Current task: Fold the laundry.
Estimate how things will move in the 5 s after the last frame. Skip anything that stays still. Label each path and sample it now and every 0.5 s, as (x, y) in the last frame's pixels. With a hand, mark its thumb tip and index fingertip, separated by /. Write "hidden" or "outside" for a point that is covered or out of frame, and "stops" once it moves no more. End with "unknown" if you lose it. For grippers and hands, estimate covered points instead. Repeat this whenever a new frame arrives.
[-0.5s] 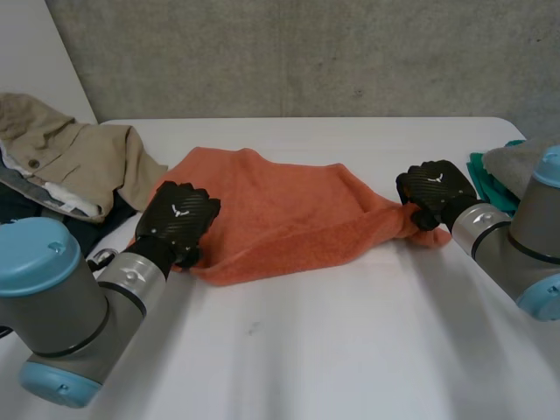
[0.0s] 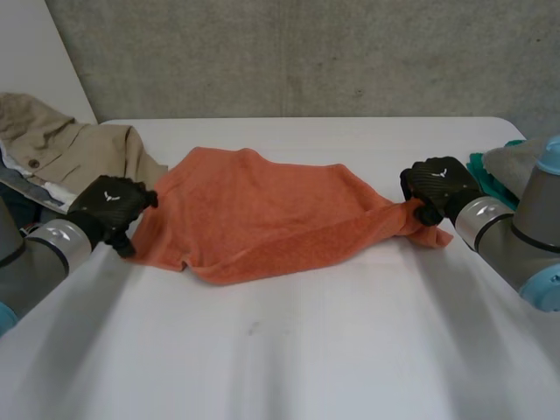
orange towel: (271, 216) (272, 216) (274, 216) (275, 216) (285, 223) (293, 229) (295, 231) (302, 203) (270, 129) (298, 223) (299, 222)
left robot hand: (130, 254)/(156, 203) (137, 248)/(160, 208) (143, 242)/(164, 212) (150, 236)/(168, 217) (134, 193)/(145, 178) (122, 151)/(126, 138) (109, 118)/(114, 106) (109, 115)/(115, 102) (94, 86)/(96, 72) (126, 170)/(129, 159) (128, 171)/(132, 160)
right robot hand: (419, 215)/(408, 199) (420, 216)/(408, 200) (421, 217)/(409, 201) (422, 218)/(409, 202) (424, 249)/(402, 218) (427, 251)/(399, 210) (400, 289)/(372, 249) (423, 161)/(411, 144) (448, 88)/(438, 58) (423, 237)/(398, 186) (442, 230)/(423, 203)

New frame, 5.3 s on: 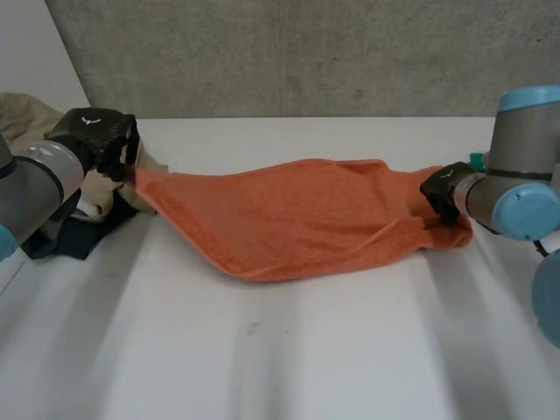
orange towel: (300, 217) (299, 276) (301, 133) (316, 132) (337, 119) (285, 128) (262, 181) (249, 242) (269, 171) (284, 137) (284, 229)
left robot hand: (126, 175)/(130, 164) (77, 315)/(93, 305) (87, 66)/(94, 57) (93, 88)/(104, 87) (148, 177)/(160, 127) (218, 223)/(228, 189) (173, 210)/(180, 189) (99, 185)/(103, 172) (105, 136)/(109, 124) (106, 138)/(113, 125) (91, 300)/(109, 284)
right robot hand: (446, 221)/(437, 211) (516, 296)/(499, 286) outside (443, 122)/(435, 101) (415, 30)/(405, 20) outside outside (462, 159)/(452, 146) (450, 122)/(442, 103) (452, 126)/(442, 104) (495, 261)/(473, 245)

